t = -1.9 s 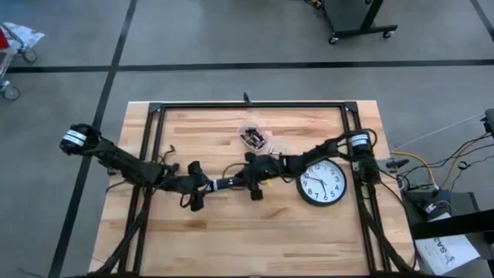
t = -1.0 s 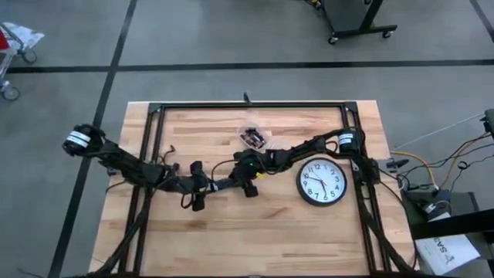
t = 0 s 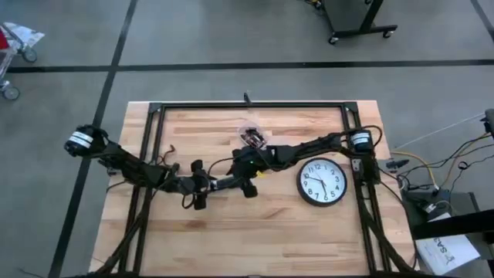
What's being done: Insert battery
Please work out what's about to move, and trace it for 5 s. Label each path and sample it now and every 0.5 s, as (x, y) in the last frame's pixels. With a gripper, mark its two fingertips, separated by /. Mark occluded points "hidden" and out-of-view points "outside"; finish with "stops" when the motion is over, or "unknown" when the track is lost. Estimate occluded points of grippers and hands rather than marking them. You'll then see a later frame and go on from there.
right gripper: (225, 176)/(226, 179) (229, 178)/(230, 181) (231, 178)/(232, 181) (235, 178)/(236, 181) (239, 176)/(240, 179) (241, 175)/(242, 177) (233, 180)/(234, 183) (230, 180)/(230, 183) (232, 179)/(233, 183) (236, 178)/(237, 182) (239, 177)/(240, 182)

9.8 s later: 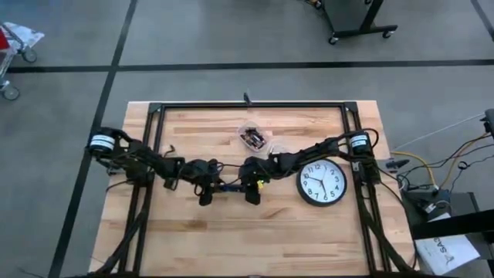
left gripper: (227, 183)/(225, 192) (228, 179)/(223, 189) (227, 170)/(223, 181) (219, 158)/(218, 167) (209, 152)/(208, 160) (208, 151)/(207, 159) (207, 151)/(206, 157) (206, 150)/(205, 156) (203, 150)/(203, 155) (198, 151)/(198, 154) (192, 151)/(192, 153)
right gripper: (238, 181)/(239, 190) (237, 178)/(239, 184) (233, 172)/(235, 175) (235, 165)/(236, 167) (248, 165)/(249, 168) (253, 165)/(254, 168) (257, 165)/(258, 168) (262, 165)/(262, 168) stops

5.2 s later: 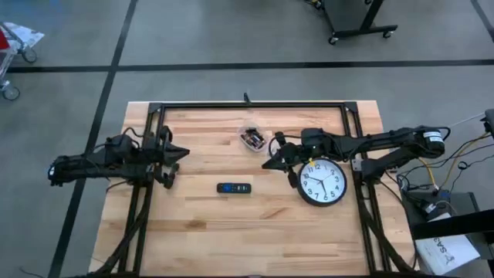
left gripper: (190, 151)/(190, 153) (184, 151)/(184, 153) (185, 155)/(184, 157) (186, 160)/(185, 163) (192, 159)/(191, 165) (199, 166)/(198, 173) (207, 180)/(207, 185) (211, 186)/(211, 190) (212, 187)/(211, 192) stops
right gripper: (262, 165)/(262, 168) (262, 165)/(262, 168) (261, 164)/(261, 166) (259, 163)/(260, 166) (256, 171)/(256, 174) (253, 179)/(253, 184) (249, 183)/(249, 192) stops

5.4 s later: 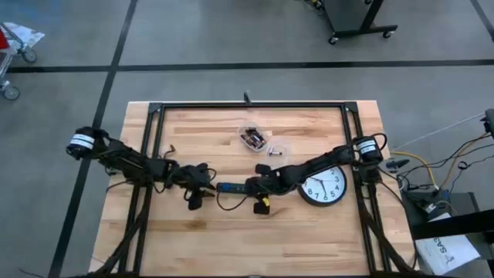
black remote control: (234, 188) (235, 188) (235, 186) (235, 187) (234, 188) (235, 188) (235, 188) (234, 188) (226, 187) (217, 186) (210, 183)
left gripper: (216, 188)/(215, 195) (218, 187)/(217, 195) (218, 187)/(217, 195) (217, 187)/(216, 196) (218, 187)/(217, 196) (218, 187)/(217, 195) (207, 180)/(207, 187) (211, 179)/(211, 186) (210, 184)/(213, 191) (209, 189)/(215, 196) (207, 185)/(211, 193)
right gripper: (245, 183)/(244, 194) (245, 183)/(244, 194) (244, 181)/(244, 191) (245, 181)/(246, 191) (243, 181)/(244, 192) (245, 181)/(245, 192) (243, 181)/(244, 192) (246, 181)/(247, 192) (244, 189)/(244, 197) (241, 197)/(241, 202) (243, 208)/(243, 212)

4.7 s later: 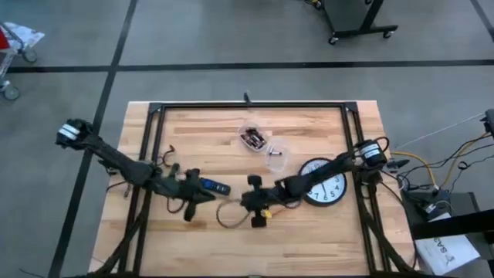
black remote control: (214, 186) (207, 182) (201, 178) (200, 177) (191, 178) (182, 175) stops
left gripper: (208, 191)/(216, 198) (206, 181)/(207, 190) (203, 173)/(200, 184) (202, 172)/(199, 182) (193, 174)/(191, 184) (191, 169)/(193, 180) (210, 176)/(216, 182) (226, 195)/(233, 199) (232, 218)/(234, 223) (234, 217)/(234, 224) (231, 213)/(231, 219)
right gripper: (240, 200)/(240, 205) (244, 213)/(244, 217) (246, 218)/(246, 222) (245, 215)/(245, 219) (249, 213)/(249, 217) (247, 209)/(247, 213) (261, 207)/(262, 211) (280, 211)/(282, 215) (289, 218)/(292, 222) (284, 211)/(287, 216) (280, 205)/(283, 209)

